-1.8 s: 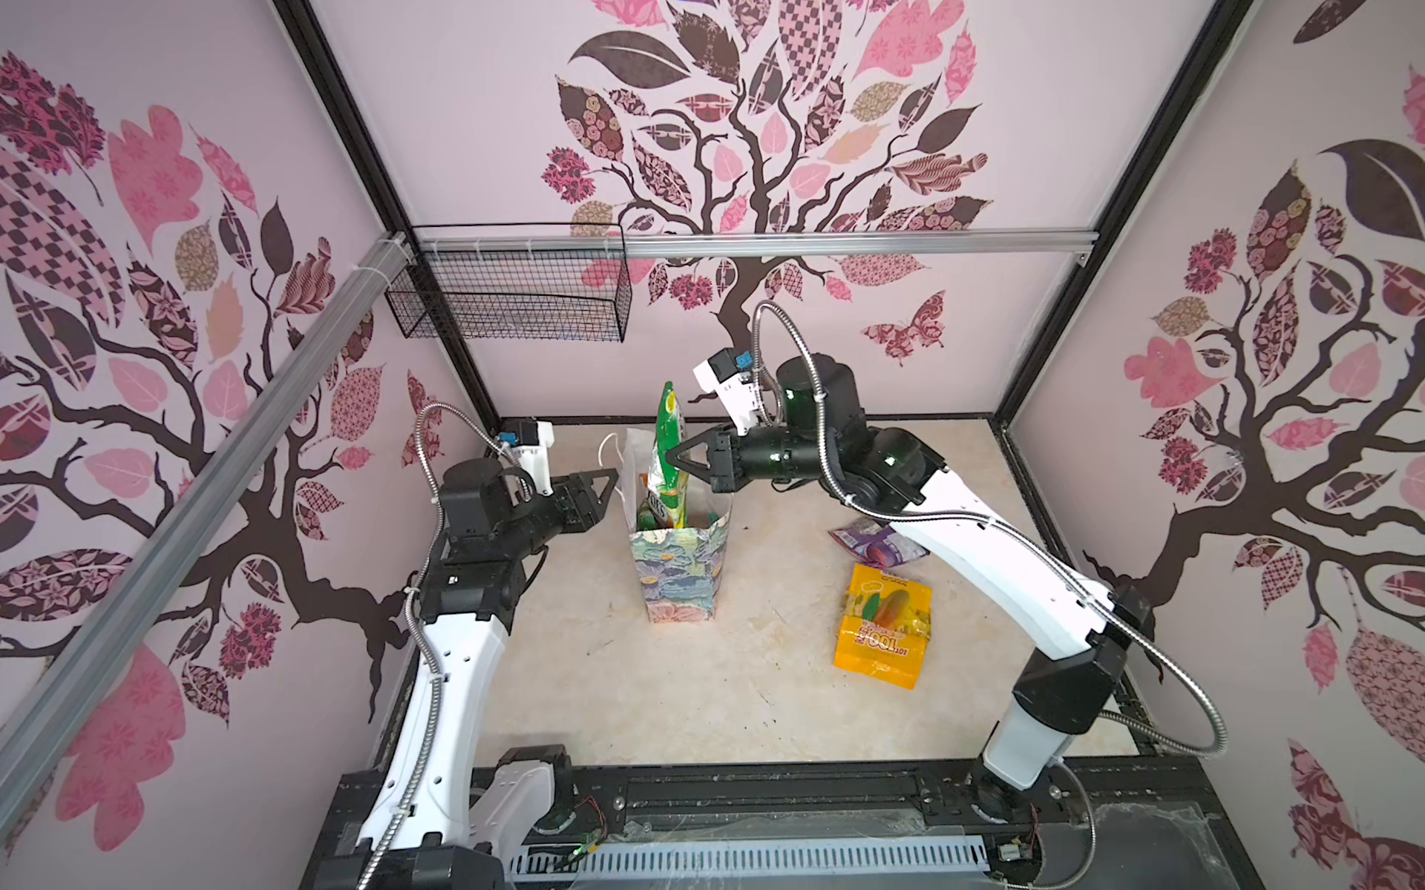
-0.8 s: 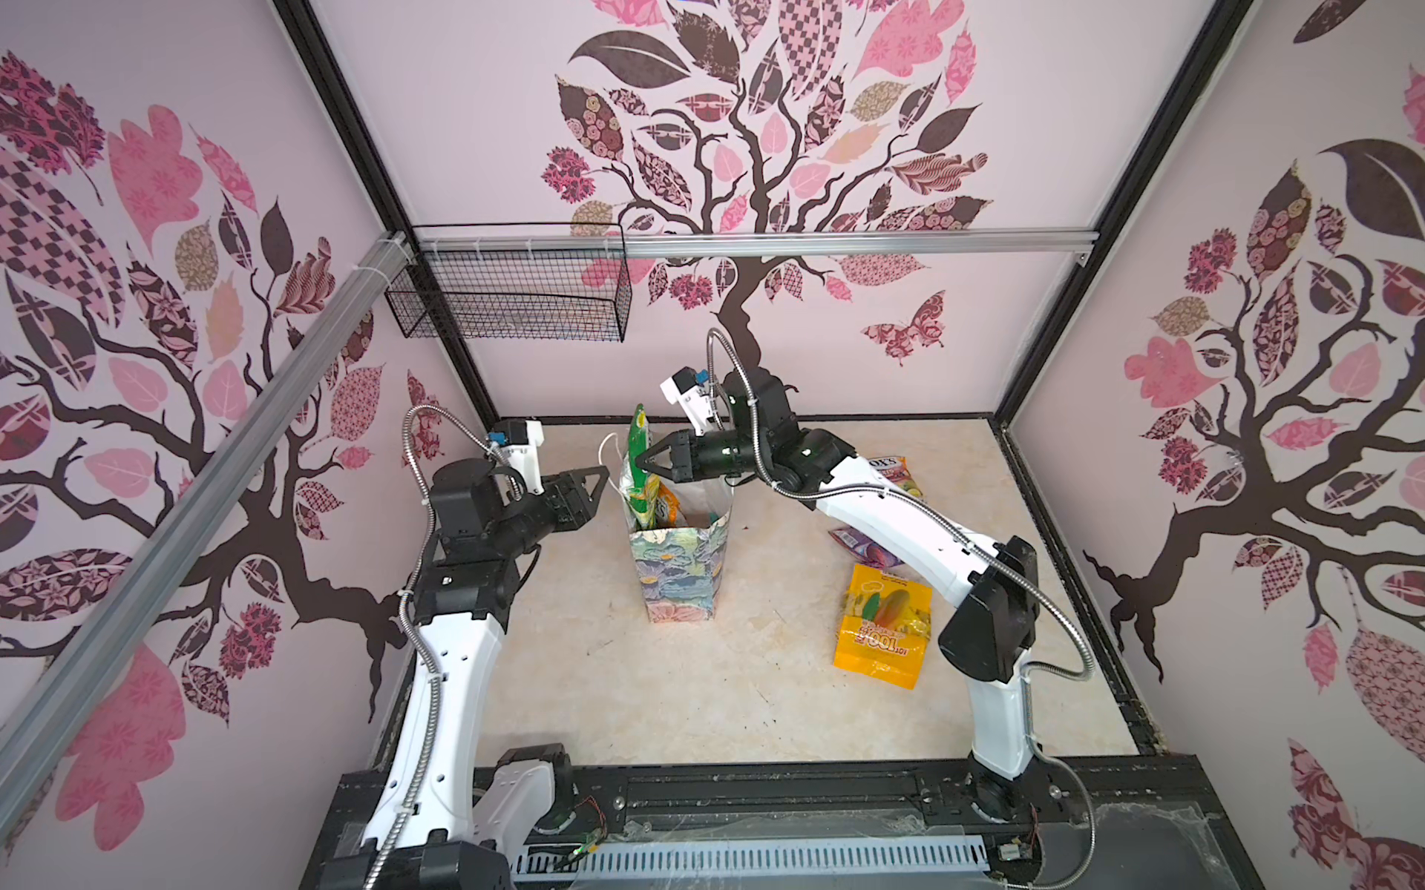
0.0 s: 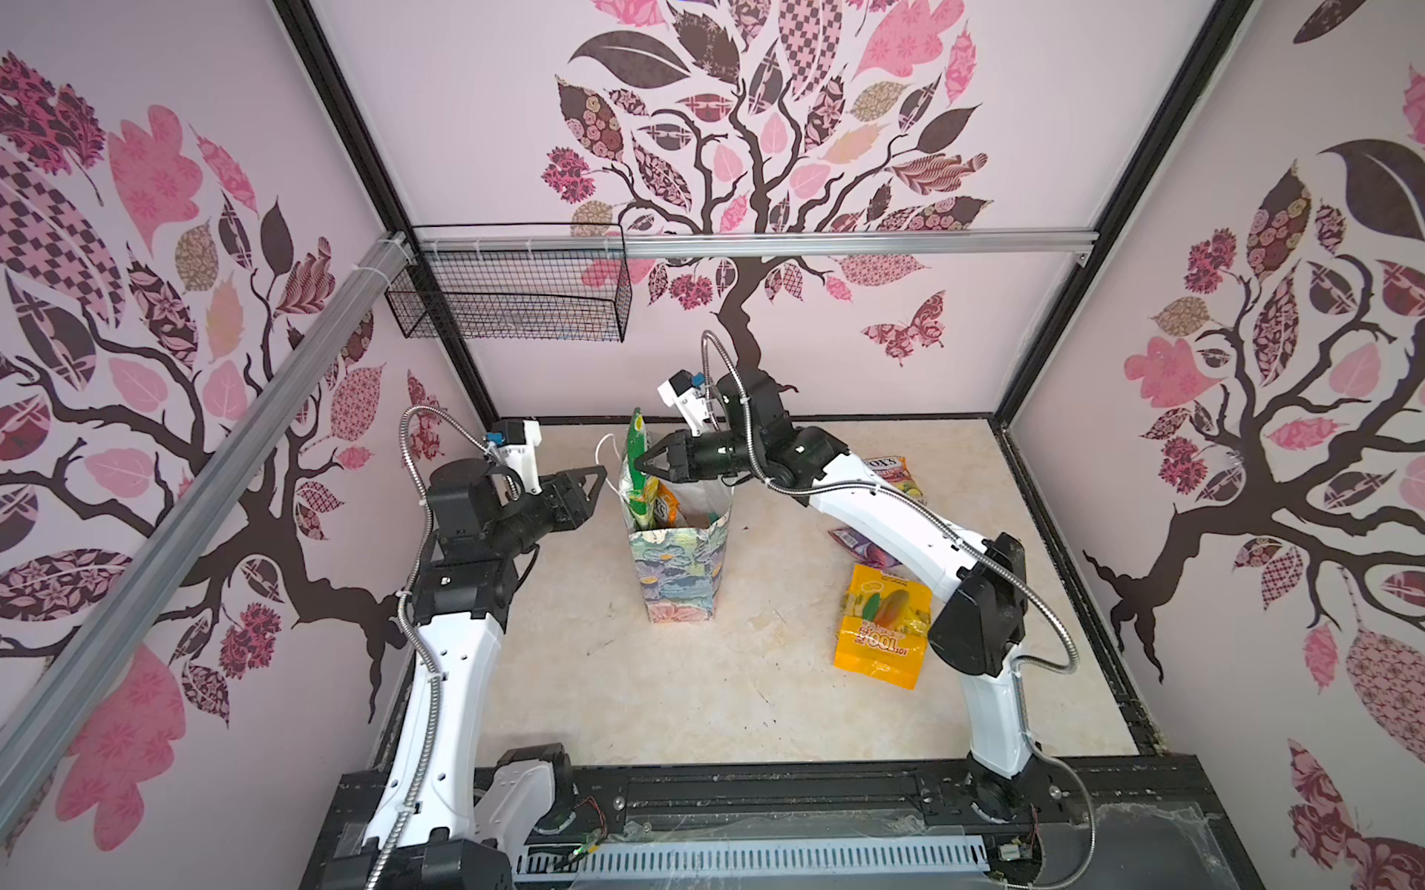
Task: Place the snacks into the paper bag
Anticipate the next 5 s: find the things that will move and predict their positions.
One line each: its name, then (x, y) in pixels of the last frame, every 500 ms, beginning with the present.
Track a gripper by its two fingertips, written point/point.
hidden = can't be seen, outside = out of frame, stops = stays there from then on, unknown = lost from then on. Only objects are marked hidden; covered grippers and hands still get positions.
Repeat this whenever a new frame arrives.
green snack packet: (637, 469) (657, 516) stops
right gripper: (637, 458)/(637, 465) (626, 445)/(628, 454) (627, 449)/(630, 457) (685, 442)/(687, 452) (766, 447)/(769, 458) (849, 460)/(854, 471) (896, 468)/(901, 481) (922, 485)/(926, 499) (929, 505)/(934, 517) (911, 511)/(920, 527) (907, 506)/(918, 527)

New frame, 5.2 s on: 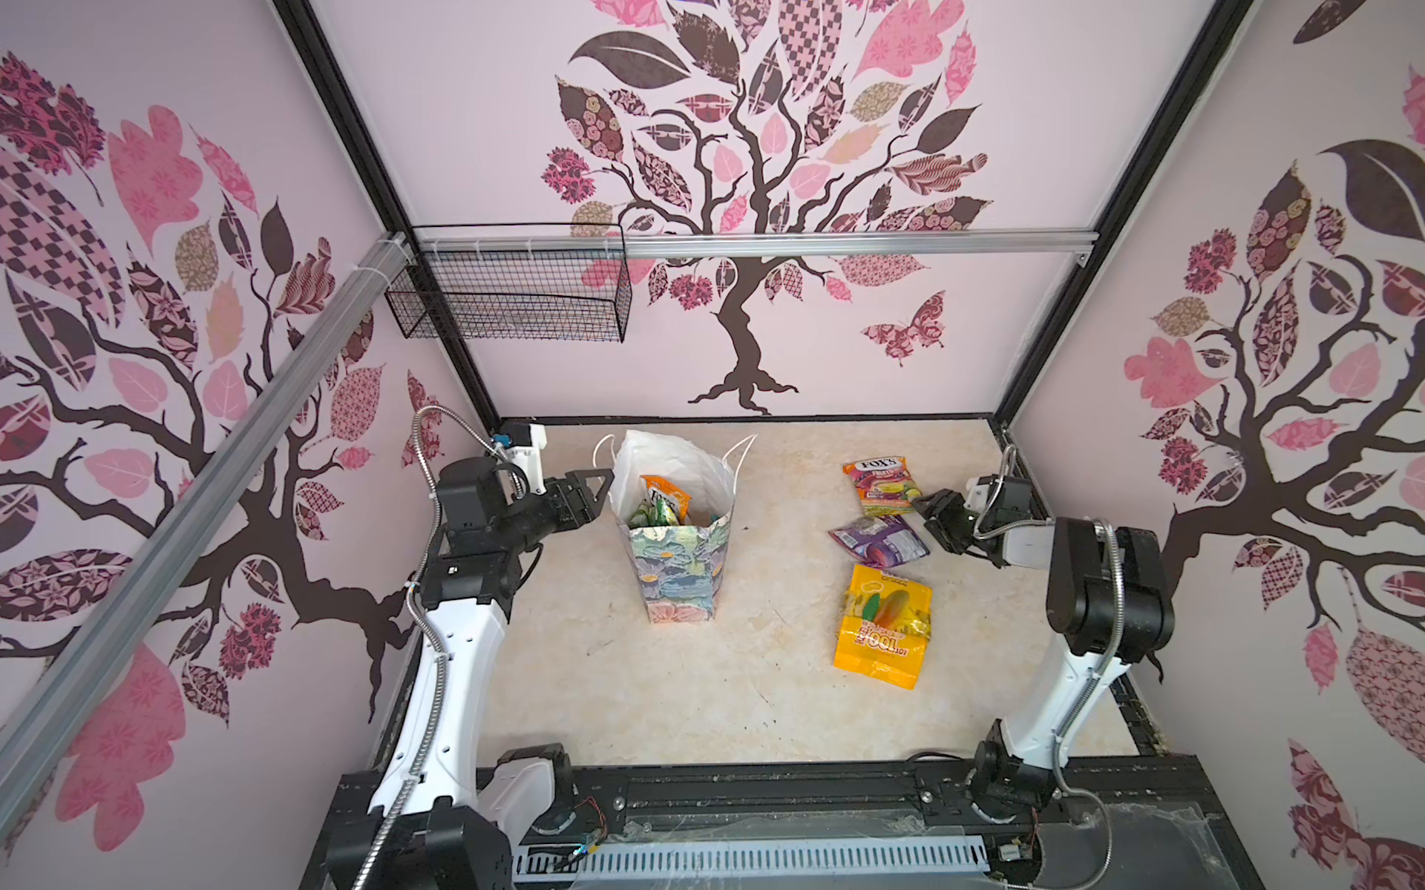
orange Fox's candy packet: (882, 483) (882, 483) (882, 483) (880, 489) (881, 488) (882, 489) (879, 477) (865, 443) (832, 421) (777, 414) (725, 419)
right gripper: (911, 501)/(922, 523) (909, 494)/(919, 514) (911, 501)/(915, 507) (908, 501)/(912, 508) (897, 474)/(899, 481) (894, 464)/(896, 471) (892, 452)/(894, 458) (871, 420)/(873, 427) (829, 397)/(831, 404) (776, 390)/(778, 397) (732, 387)/(734, 395)

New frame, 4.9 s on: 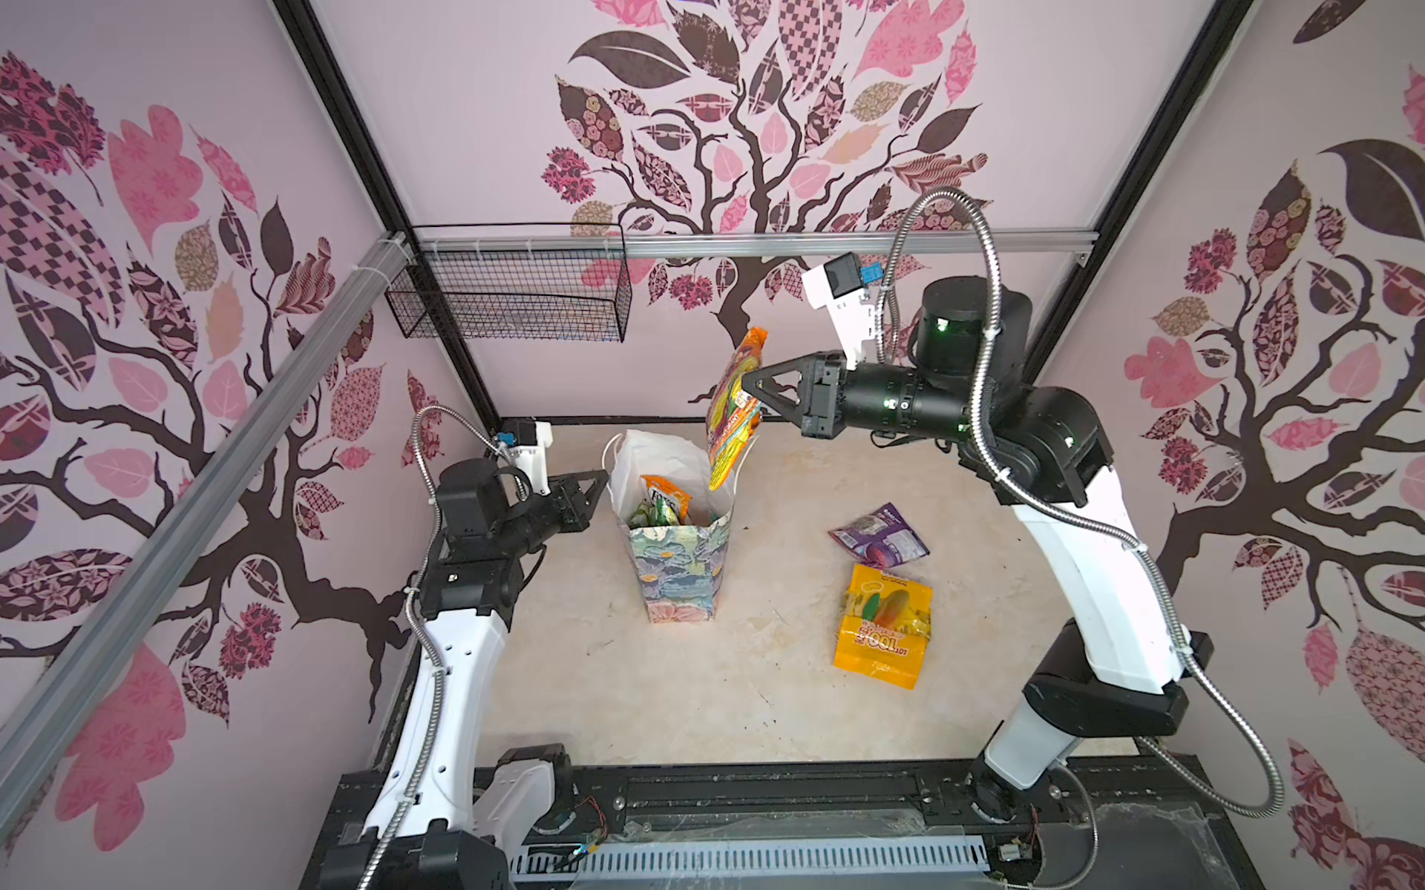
orange Fox's candy packet: (733, 409) (702, 444) (685, 471) (679, 474) (677, 463) (673, 471) (674, 489) stops
right gripper: (741, 378)/(744, 387) (706, 410)/(709, 417) (683, 439)/(685, 446) (671, 444)/(673, 450) (674, 426)/(677, 433) (665, 441)/(668, 448) (660, 448)/(673, 465) (688, 447)/(703, 468) (794, 470)/(810, 495) (901, 512)/(911, 537) (931, 538)/(941, 559)

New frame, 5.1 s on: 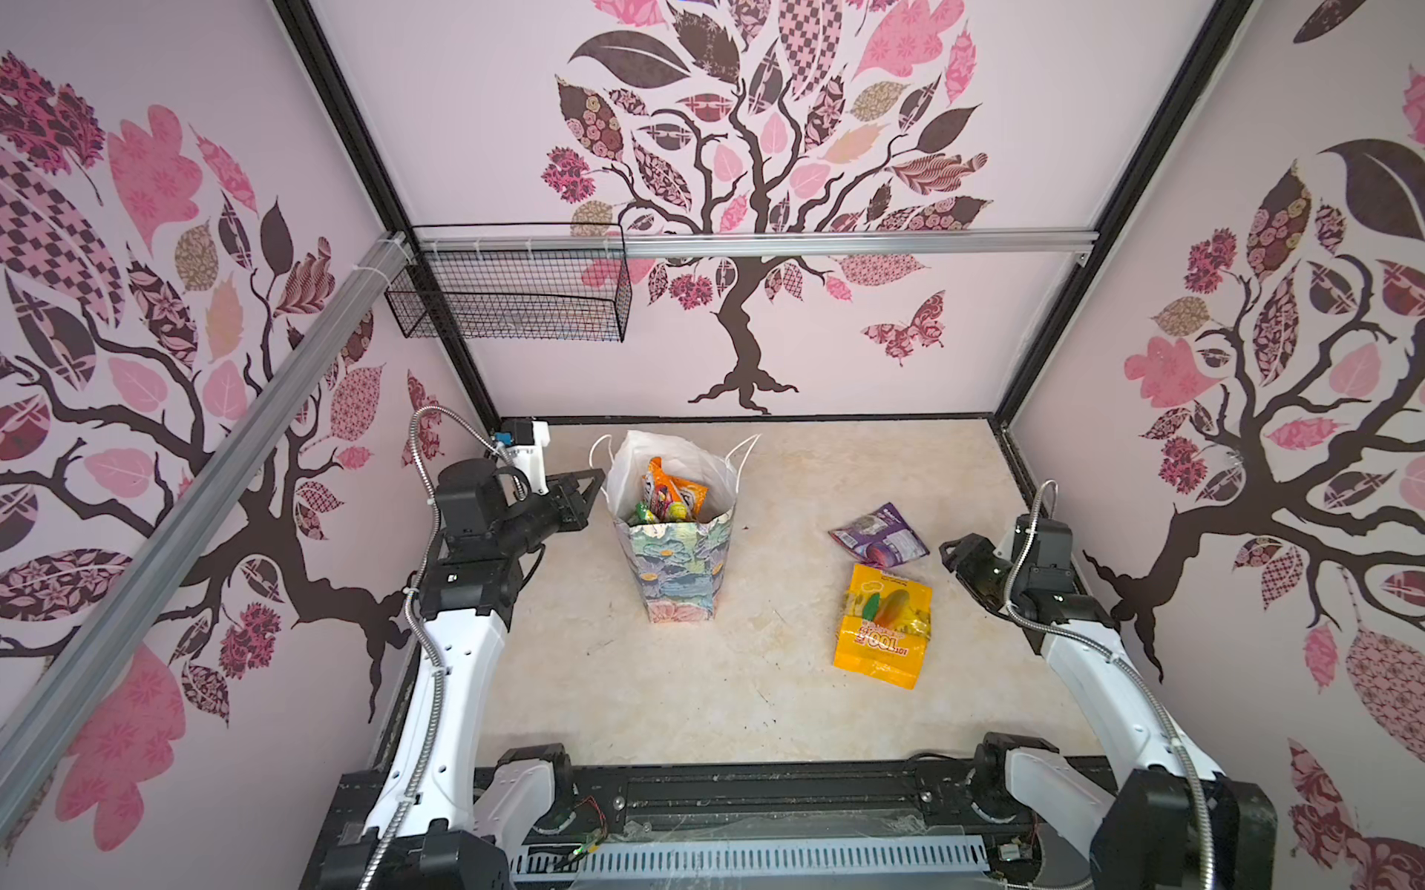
purple snack packet: (880, 536) (880, 536) (879, 536) (875, 534) (855, 532) (855, 530) (853, 527) (853, 527) (853, 527) (855, 522) (855, 514)
right gripper: (940, 545)/(948, 565) (928, 531)/(934, 553) (919, 530)/(919, 552) (906, 530)/(906, 552) (837, 510)/(839, 527) (815, 535)/(826, 557) (801, 553)/(819, 574) (799, 558)/(819, 576) (808, 565)/(824, 578) (815, 550)/(826, 560) (826, 510)/(833, 522)

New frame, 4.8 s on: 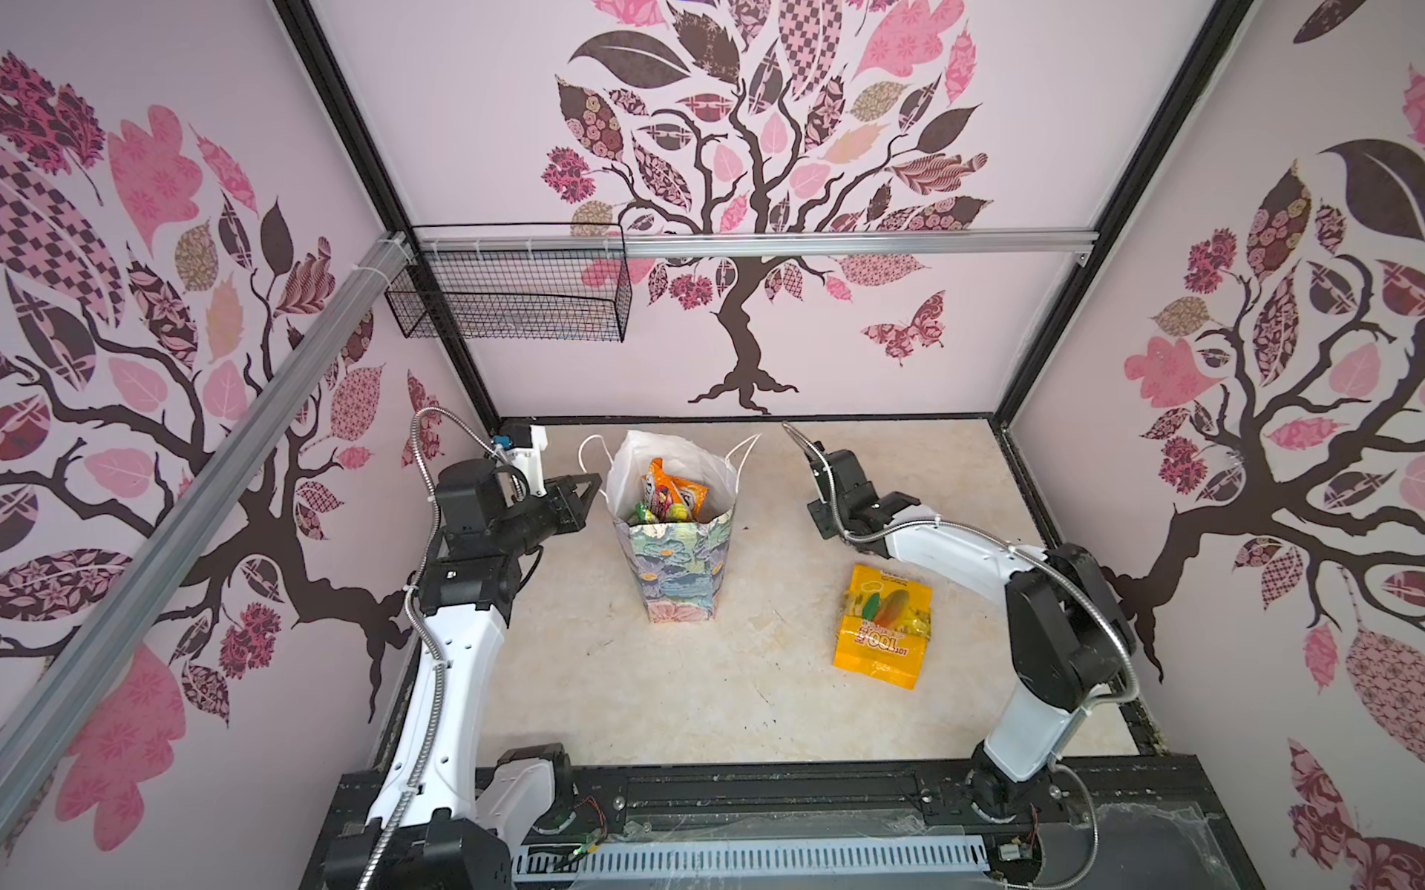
purple snack packet: (857, 518) (851, 507) (844, 498) (836, 473) (819, 415) (777, 392) (701, 434) (688, 444) (698, 472) (697, 493) (693, 504)
right gripper: (819, 525)/(828, 536) (835, 487)/(839, 501) (839, 483)/(842, 494) (839, 449)/(844, 461) (820, 379)/(825, 389) (775, 350)/(777, 359) (691, 395)/(693, 403) (674, 405)/(677, 413) (685, 440)/(690, 449) (681, 468)/(689, 477) (677, 483)/(689, 492)

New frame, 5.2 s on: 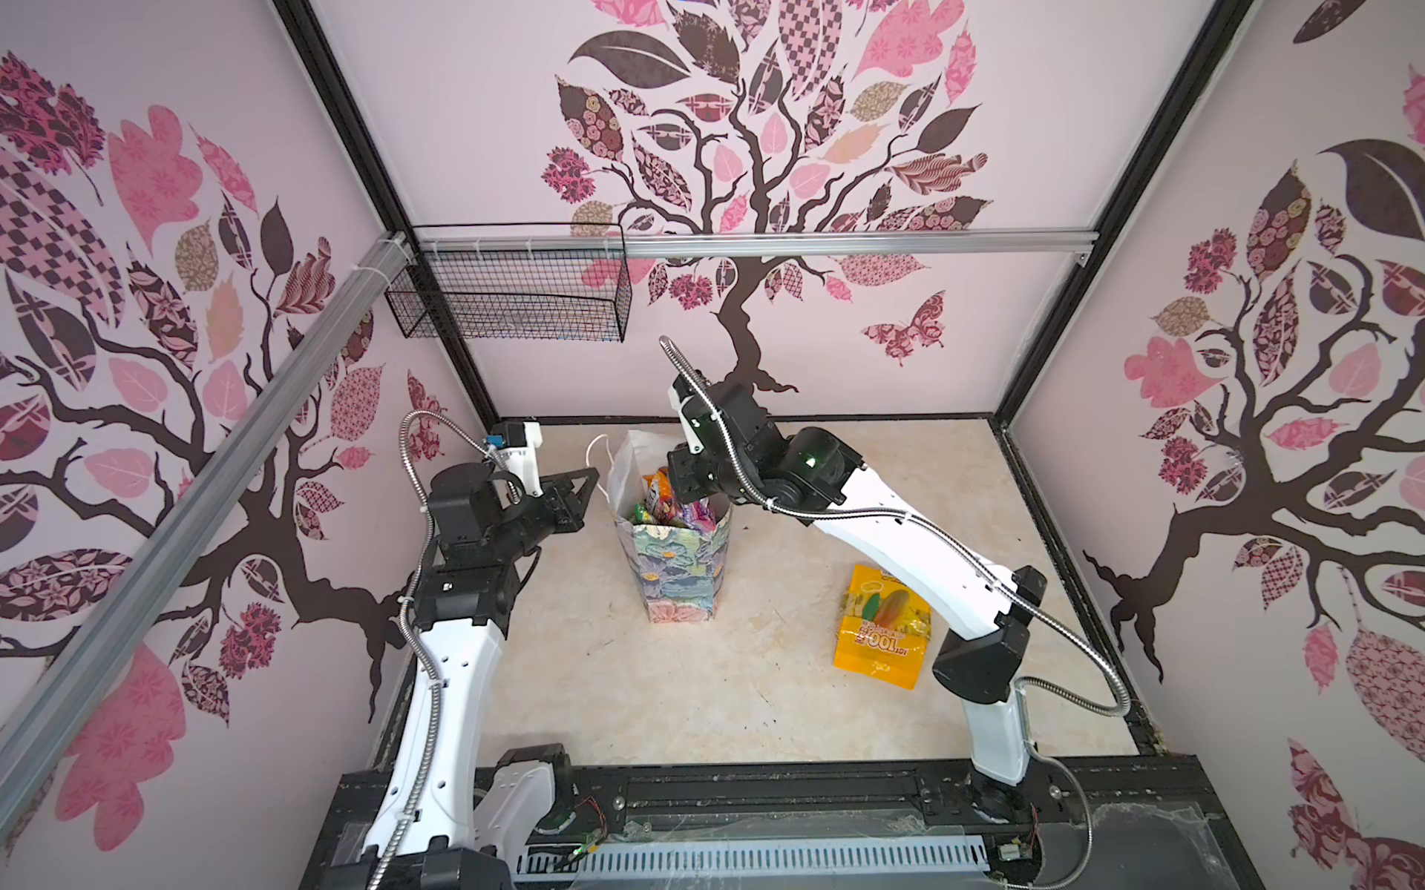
left gripper: (599, 467)/(597, 478) (599, 467)/(597, 478) (596, 471)/(594, 482) (627, 476)/(625, 490) (681, 481)/(679, 498) (695, 492)/(693, 509) (701, 489)/(699, 505) (684, 479)/(680, 498) (667, 469)/(661, 491) (710, 457)/(700, 481) (711, 481)/(701, 498)
right gripper: (677, 487)/(690, 496) (679, 476)/(692, 485) (652, 463)/(671, 485) (672, 466)/(690, 493) (728, 494)/(741, 518) (737, 469)/(748, 491) (733, 467)/(741, 483) stops

